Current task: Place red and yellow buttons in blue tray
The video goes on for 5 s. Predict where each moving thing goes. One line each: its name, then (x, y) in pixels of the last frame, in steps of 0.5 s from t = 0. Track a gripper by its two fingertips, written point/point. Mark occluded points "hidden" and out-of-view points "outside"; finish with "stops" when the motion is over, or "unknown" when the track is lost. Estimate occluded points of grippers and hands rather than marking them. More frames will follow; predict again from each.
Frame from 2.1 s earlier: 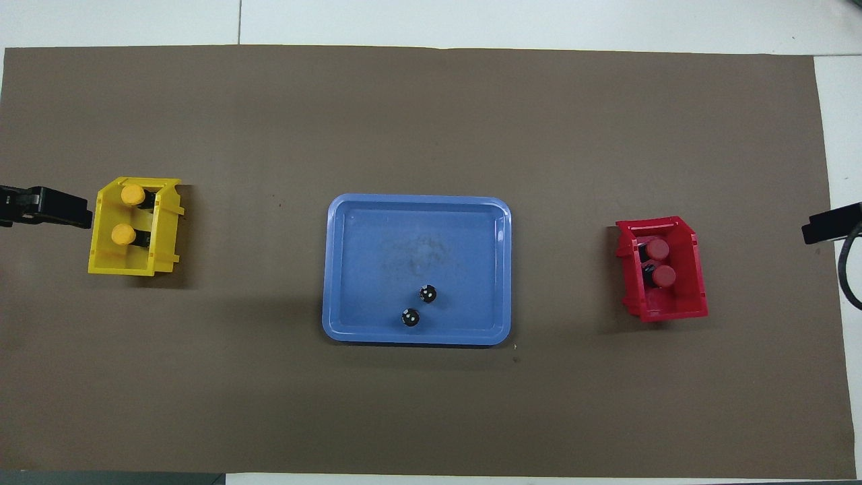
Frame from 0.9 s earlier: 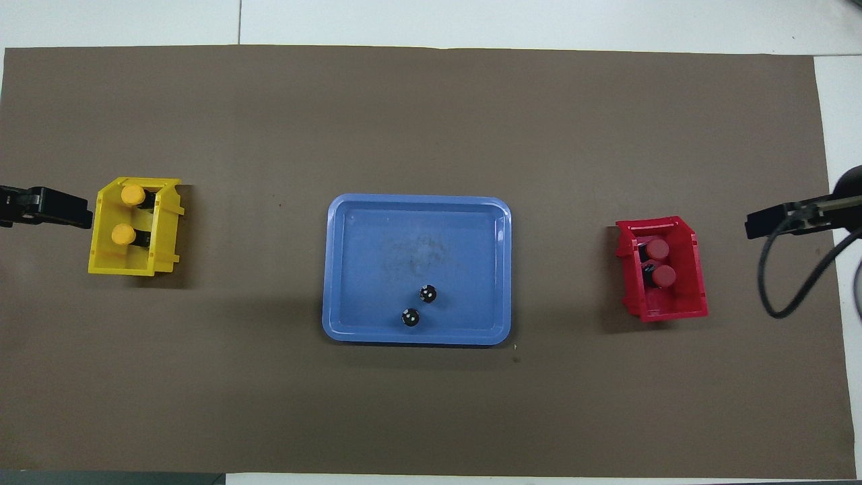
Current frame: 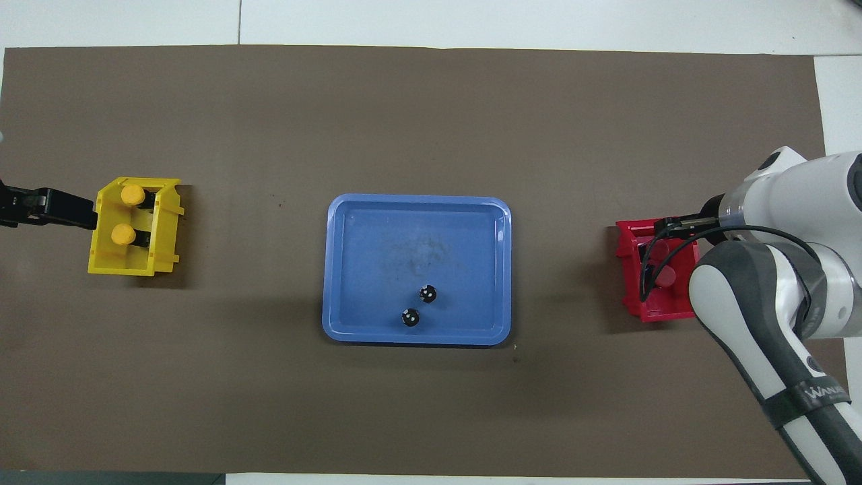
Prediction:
red push button: (655, 249) (655, 249) (655, 249) (655, 249) (659, 249) (672, 241) hidden hidden hidden (435, 247) (435, 247)
robot's left gripper: (87, 220)/(13, 218) (75, 218)/(1, 219) (84, 202)/(13, 204) (80, 205)/(9, 208) (60, 207)/outside (71, 211)/(2, 217) (110, 194)/(51, 199) (141, 181)/(109, 184) (141, 179)/(110, 182) (146, 181)/(116, 184) (149, 184)/(119, 188)
robot's right gripper: (697, 228)/(661, 231) (685, 238)/(652, 240) (680, 243)/(648, 245) (675, 245)/(648, 247) (679, 245)/(657, 246) (679, 209)/(652, 212) (479, 231)/(453, 229) (464, 240)/(441, 239) (452, 244)/(429, 243) (512, 218)/(466, 217) (708, 257)/(661, 265)

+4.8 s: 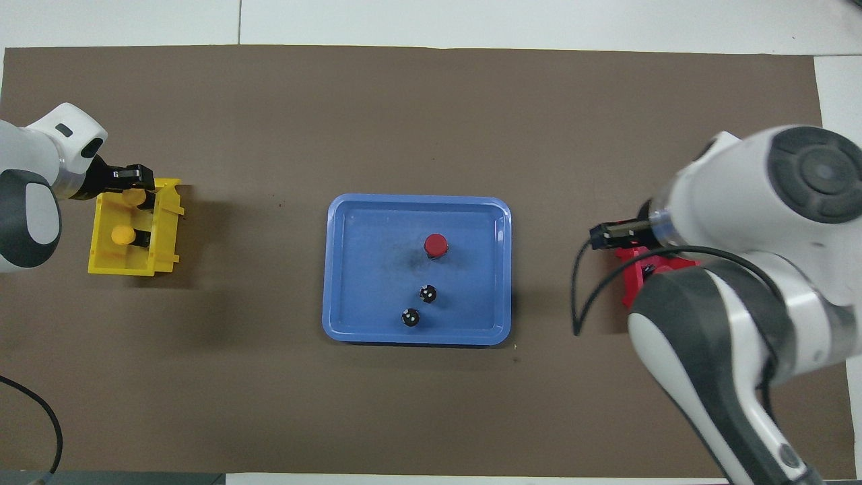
red push button: hidden (660, 275) (660, 275) (660, 275) (660, 275) (662, 274) (687, 247) hidden hidden (482, 247) (482, 247)
yellow push button: (136, 197) (136, 197) (167, 178) (291, 197) (388, 235) (400, 246) stops
robot's left gripper: (148, 182)/(118, 186) (148, 187)/(125, 190) (114, 162)/(90, 166) (332, 185)/(308, 189) (395, 222)/(373, 225) (407, 232)/(386, 236) (380, 225)/(327, 232) (180, 193)/(121, 192) (129, 187)/(87, 190) (136, 200)/(101, 202) (140, 214)/(106, 216)
robot's right gripper: (658, 236)/(607, 241) (712, 261)/(671, 265) (695, 259)/(660, 263) (688, 266)/(655, 269) (682, 269)/(651, 272) (686, 264)/(664, 267) (708, 230)/(681, 234) (515, 228)/(490, 227) (495, 239)/(473, 238) (507, 238)/(475, 235) (643, 207)/(577, 191)

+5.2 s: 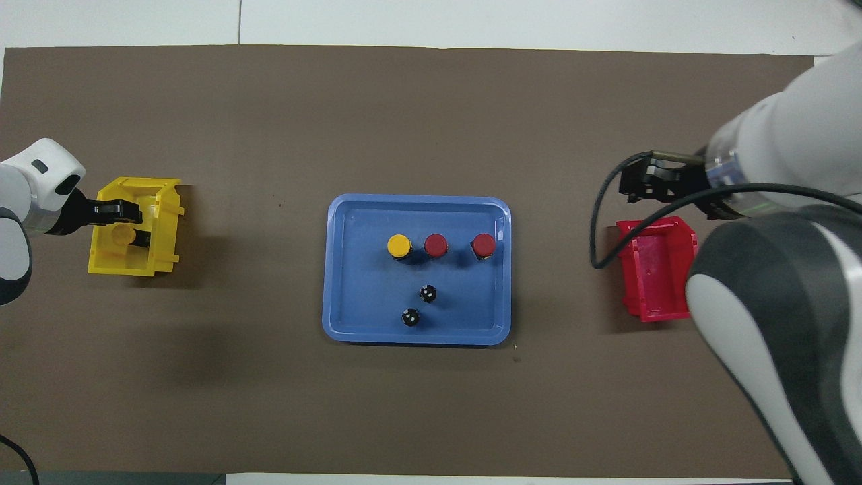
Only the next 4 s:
yellow push button: (128, 236) (128, 236) (128, 236) (106, 204) (288, 216) (351, 241) stops
robot's left gripper: (135, 215)/(101, 218) (140, 221)/(107, 224) (136, 224)/(115, 225) (113, 190)/(88, 191) (306, 199)/(283, 202) (362, 228)/(341, 231) (371, 235)/(337, 239) (334, 213)/(277, 221) (163, 210)/(98, 212)
robot's right gripper: (711, 209)/(637, 194) outside/(798, 208) outside/(812, 206) outside/(812, 210) outside/(811, 212) stops

